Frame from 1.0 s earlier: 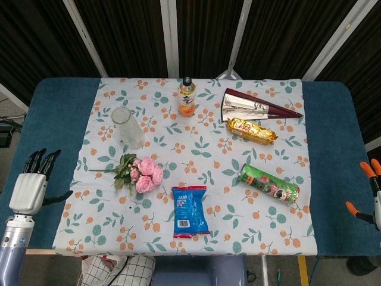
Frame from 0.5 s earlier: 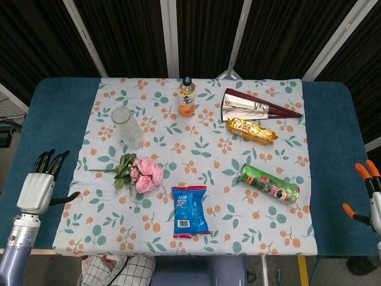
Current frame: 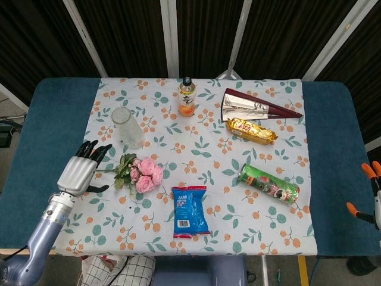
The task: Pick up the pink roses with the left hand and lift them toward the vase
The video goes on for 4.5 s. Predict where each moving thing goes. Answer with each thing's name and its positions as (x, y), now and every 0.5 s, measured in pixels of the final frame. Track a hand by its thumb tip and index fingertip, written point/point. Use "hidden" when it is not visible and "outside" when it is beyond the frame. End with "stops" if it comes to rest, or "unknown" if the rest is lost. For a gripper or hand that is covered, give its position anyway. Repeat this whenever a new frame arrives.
pink rose bouquet: (137, 173) (138, 173) (142, 172) (152, 167) (150, 129) (135, 92) (148, 82) (147, 83) (145, 95) (130, 114)
left robot hand: (108, 186)/(111, 145) (131, 186)/(139, 149) (145, 185)/(156, 155) (155, 176)/(164, 146) (147, 139)/(161, 104) (126, 110)/(137, 65) (140, 100)/(148, 56) (139, 99)/(146, 58) (136, 110)/(143, 66) (112, 123)/(135, 84)
right robot hand: (347, 203)/(363, 164) (349, 203)/(365, 164) (350, 202)/(367, 164) (350, 201)/(368, 164) (349, 200)/(369, 163) (352, 200)/(374, 165) (357, 200)/(380, 166) stops

